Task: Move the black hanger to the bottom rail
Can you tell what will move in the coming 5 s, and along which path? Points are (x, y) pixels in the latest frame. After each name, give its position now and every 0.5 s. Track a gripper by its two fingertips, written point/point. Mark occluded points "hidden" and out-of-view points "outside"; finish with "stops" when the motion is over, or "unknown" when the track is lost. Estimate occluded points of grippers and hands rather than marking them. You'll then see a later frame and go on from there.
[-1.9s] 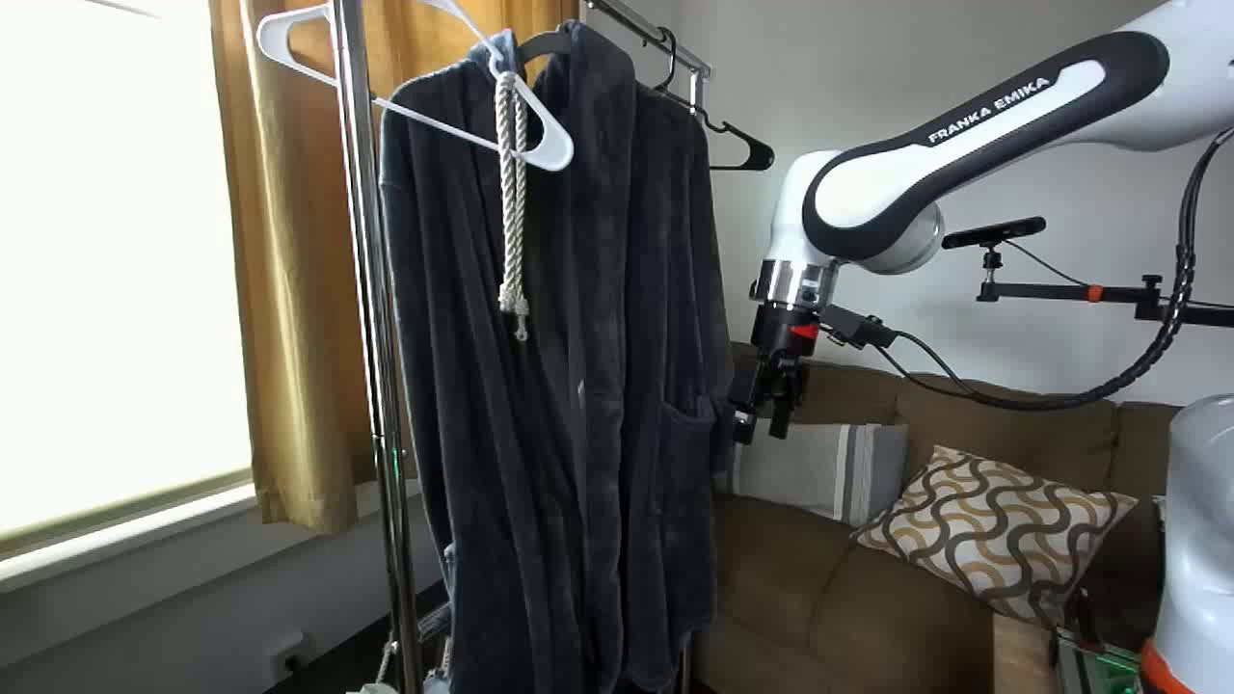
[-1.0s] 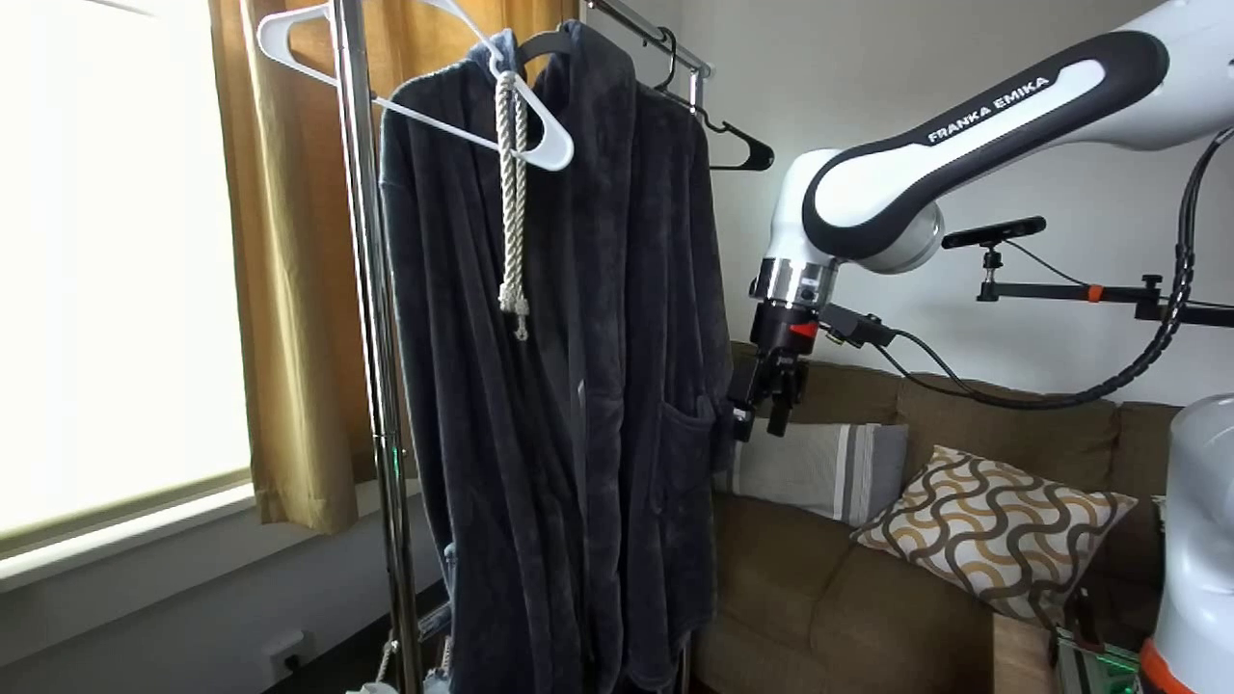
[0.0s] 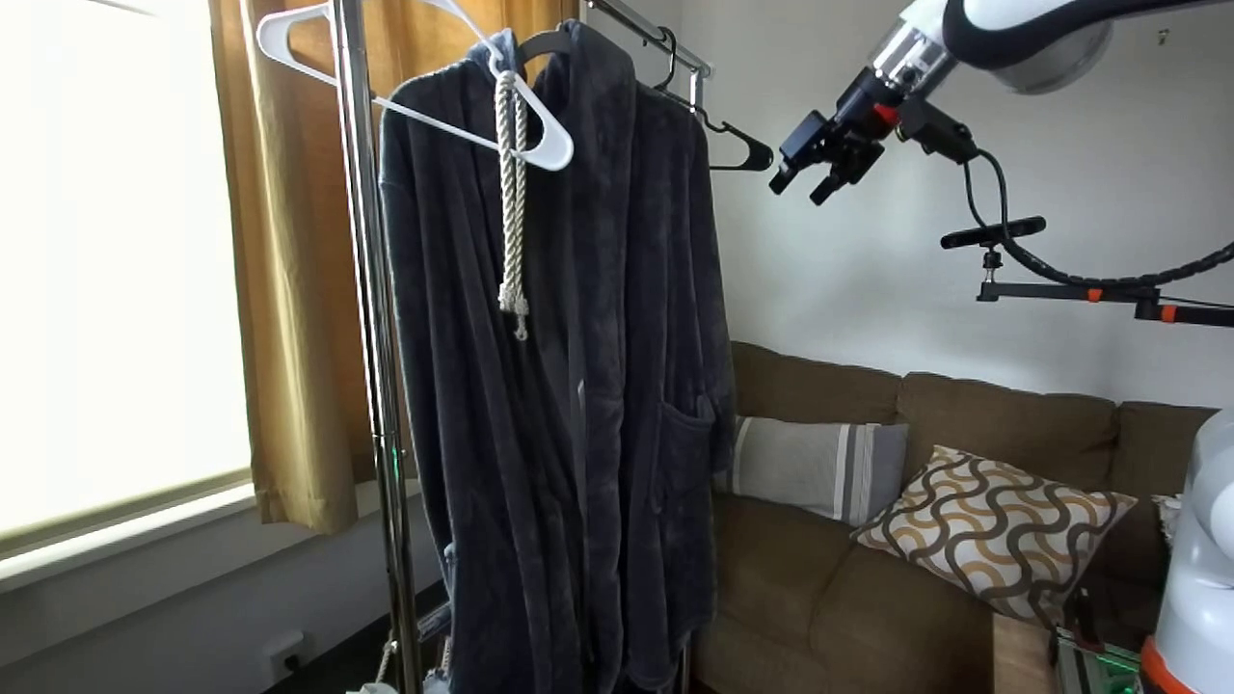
black hanger: (683, 118) (683, 118) (683, 118) (683, 118) (683, 118) (683, 118) (683, 118) (683, 118) (679, 118) (681, 85) (713, 83)
gripper: (810, 204)/(773, 195) (811, 175)/(773, 163) (846, 105)/(816, 98) (795, 110)/(775, 112) (791, 107)/(770, 110) (784, 122)/(768, 124) (749, 137)/(736, 133) (728, 137)/(721, 133) (714, 135)/(713, 135) (719, 106)/(718, 106) (764, 96)/(763, 95)

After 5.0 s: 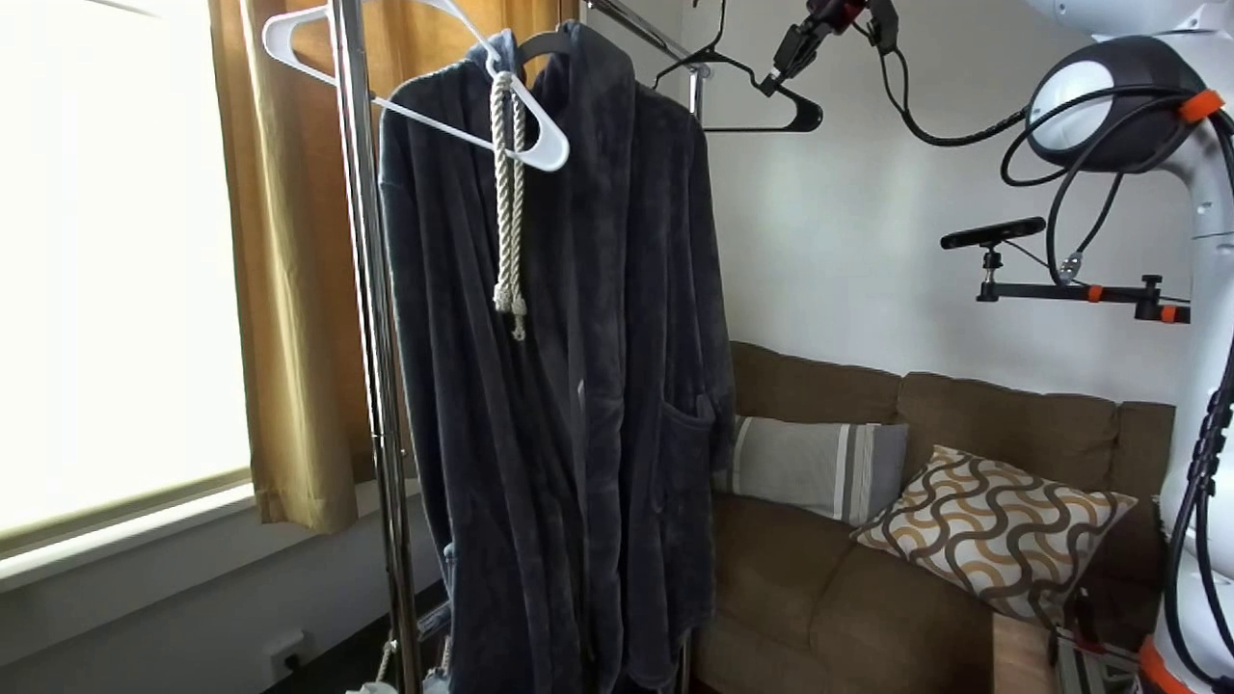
black hanger: (713, 83) (773, 139) (827, 195) (851, 255) (872, 307) (865, 334) (844, 374) (832, 411) (792, 435) (753, 459) (739, 467)
gripper: (764, 96)/(763, 95) (817, 135)/(816, 135) (874, 168)/(873, 167) (890, 192)/(889, 191) (915, 275)/(913, 275) (903, 278)/(901, 278) (866, 330)/(865, 330) (867, 358)/(866, 358) (815, 388)/(814, 389) (770, 410)/(769, 410) (762, 414)/(760, 415)

